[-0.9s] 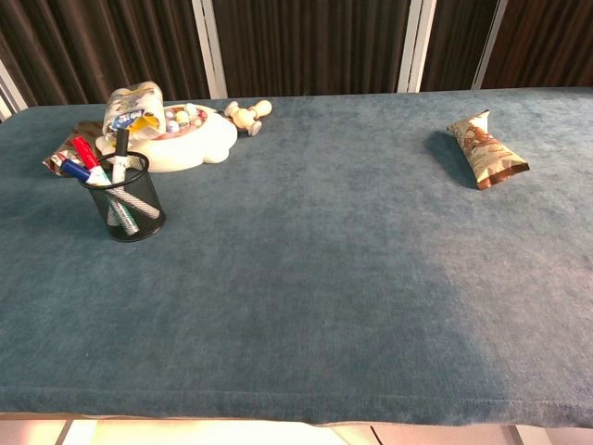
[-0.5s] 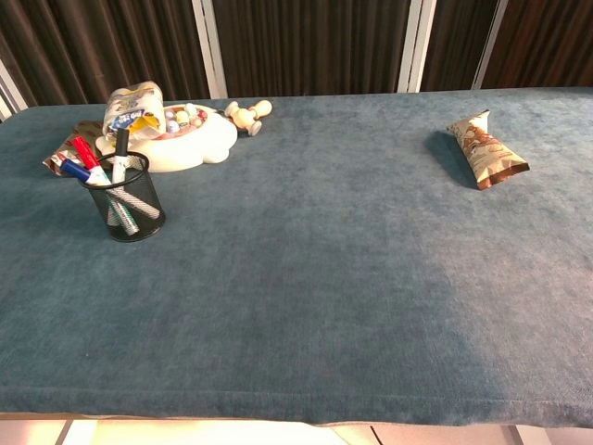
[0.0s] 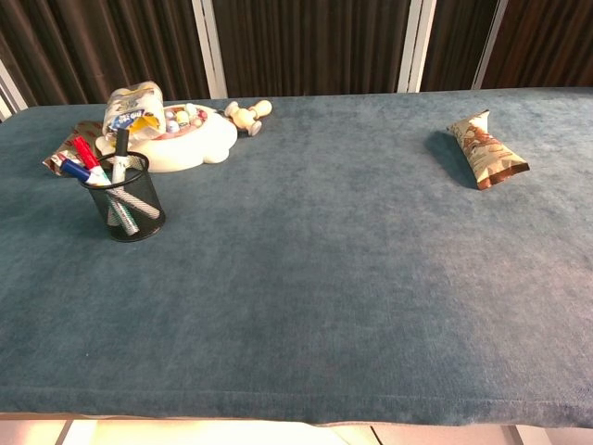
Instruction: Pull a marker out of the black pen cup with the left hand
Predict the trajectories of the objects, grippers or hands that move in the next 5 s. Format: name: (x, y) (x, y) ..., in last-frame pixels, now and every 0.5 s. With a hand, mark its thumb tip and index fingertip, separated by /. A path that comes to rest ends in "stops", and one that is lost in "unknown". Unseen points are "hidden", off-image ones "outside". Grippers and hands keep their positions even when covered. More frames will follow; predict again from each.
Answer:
red-capped marker: (106, 185) (106, 185) (106, 185) (106, 185) (104, 184) (108, 178) (94, 164) (87, 102) (203, 115) (228, 144) (223, 204)
blue-capped marker: (110, 189) (110, 189) (110, 189) (110, 189) (113, 188) (125, 185) (117, 187) stops
black-capped marker: (118, 177) (118, 177) (118, 177) (118, 177) (121, 177) (120, 170) (127, 171) (131, 177) stops
left robot hand: outside (95, 115)/(121, 89) (82, 144)/(107, 113) (88, 150)/(98, 134) (89, 153)/(98, 137) (84, 155)/(90, 141) (67, 138)/(72, 126) (55, 76)/(55, 58) (185, 98)/(187, 81) (224, 127)/(221, 107) (161, 98)/(174, 22)

